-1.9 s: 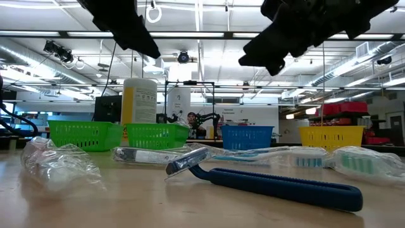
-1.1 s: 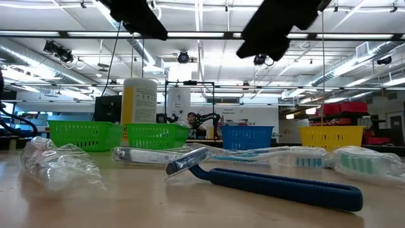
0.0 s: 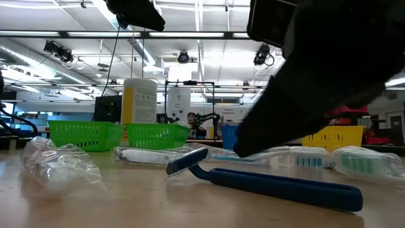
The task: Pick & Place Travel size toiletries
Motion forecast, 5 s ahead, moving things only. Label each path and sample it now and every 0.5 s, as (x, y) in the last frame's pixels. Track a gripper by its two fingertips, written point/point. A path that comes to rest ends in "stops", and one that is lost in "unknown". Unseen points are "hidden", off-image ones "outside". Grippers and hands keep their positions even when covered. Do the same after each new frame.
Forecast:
blue disposable razor: (264, 181) (254, 184) (247, 178) (220, 169) (213, 110) (206, 68) (199, 53) (193, 35) (198, 8) (185, 3) (178, 10)
robot's left gripper: (163, 29)/(164, 24) (163, 29)/(164, 25) (163, 29)/(163, 25) (163, 29)/(163, 25) (163, 29)/(163, 24) (162, 30)/(164, 26) (139, 14)/(140, 11) (138, 52)/(140, 50) (139, 36)/(138, 30) (152, 33)/(150, 25) (188, 38)/(190, 30)
robot's right gripper: (250, 133)/(244, 147) (233, 181)/(230, 183) (247, 206)/(239, 193) (227, 202)/(225, 197) (211, 119)/(210, 119) (201, 48)/(201, 50) (201, 55)/(202, 56) (187, 37)/(187, 38) outside outside/(174, 0) outside/(173, 2)

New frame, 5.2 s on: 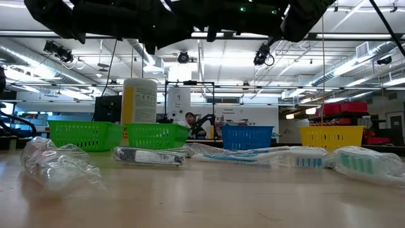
blue disposable razor: (178, 14) (176, 15) (175, 15) (175, 21) (174, 33) (146, 62) (108, 93) (93, 119) (85, 134) hidden hidden
robot's left gripper: (191, 35)/(193, 27) (191, 31)/(193, 23) (192, 28)/(192, 25) (191, 36)/(191, 35) (187, 52)/(188, 51) (155, 72)/(156, 71) (101, 115)/(102, 114) (77, 138)/(79, 137) (78, 139)/(83, 138) (104, 113)/(107, 112) (127, 84)/(126, 81)
robot's right gripper: (171, 5)/(172, 7) (171, 8)/(172, 10) (171, 9)/(172, 11) (172, 17)/(173, 20) (177, 30)/(179, 36) (186, 48)/(190, 53) (189, 57)/(192, 61) (190, 61)/(194, 65) stops

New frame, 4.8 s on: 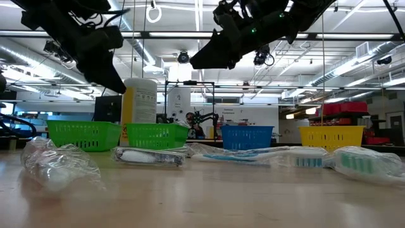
wrapped red toothbrush: (61, 165) (61, 165) (61, 165) (49, 169) (45, 168) (43, 166) (53, 165) (102, 135) (153, 74) (172, 100) (172, 122)
robot's left gripper: (124, 91)/(125, 89) (131, 73)/(125, 68) (99, 74)/(86, 64) (77, 151)/(51, 150) (78, 153)/(48, 152) (42, 152)/outside (61, 171)/(25, 175) (106, 142)/(102, 143) (158, 75)/(158, 74) (174, 107)/(176, 107) (168, 121)/(174, 121)
robot's right gripper: (190, 62)/(193, 66) (190, 60)/(192, 66) (190, 60)/(193, 67) (193, 66)/(196, 74) (194, 66)/(197, 74) (194, 66)/(197, 74) (194, 66)/(196, 74) (195, 68)/(197, 75) (218, 67)/(218, 72) (245, 71)/(247, 71) (244, 70)/(246, 72)

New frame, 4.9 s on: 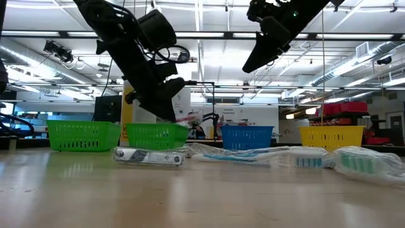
robot's left gripper: (169, 121)/(174, 121) (167, 125)/(176, 124) (165, 128)/(172, 127) (164, 129)/(173, 127) (165, 119)/(176, 117) (149, 97)/(159, 96) (151, 83)/(156, 83) (151, 84)/(148, 85) (152, 95)/(147, 94) (158, 96)/(153, 93) (157, 95)/(151, 90)
robot's right gripper: (244, 71)/(246, 71) (244, 69)/(246, 72) (244, 69)/(246, 72) (244, 69)/(246, 72) (244, 69)/(246, 72) (243, 69)/(246, 72) (240, 66)/(244, 73) (246, 77)/(247, 86) (262, 59)/(261, 73) (255, 58)/(256, 71) (247, 79)/(247, 91)

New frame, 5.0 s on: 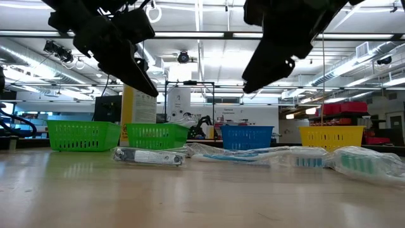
small white toiletry packet: hidden hidden hidden hidden hidden hidden (339, 143) (268, 112) (247, 114) hidden hidden
robot's right gripper: (247, 79)/(247, 91) (349, 113)/(351, 124) outside outside outside outside (336, 146)/(347, 151) (239, 91)/(245, 97) (241, 112)/(247, 116) (243, 119)/(251, 124) (235, 107)/(244, 112)

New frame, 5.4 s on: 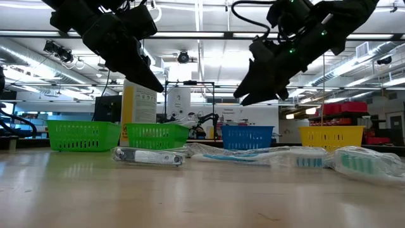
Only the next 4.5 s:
robot's left gripper: (162, 90)/(158, 85) (162, 90)/(158, 85) (162, 90)/(158, 85) (175, 75)/(172, 72) (187, 60)/(185, 57) (187, 63)/(186, 60) (187, 63)/(186, 60) (184, 68)/(183, 65) stops
robot's right gripper: (234, 96)/(242, 104) (242, 85)/(244, 97) (307, 66)/(305, 101) outside outside outside outside outside outside outside

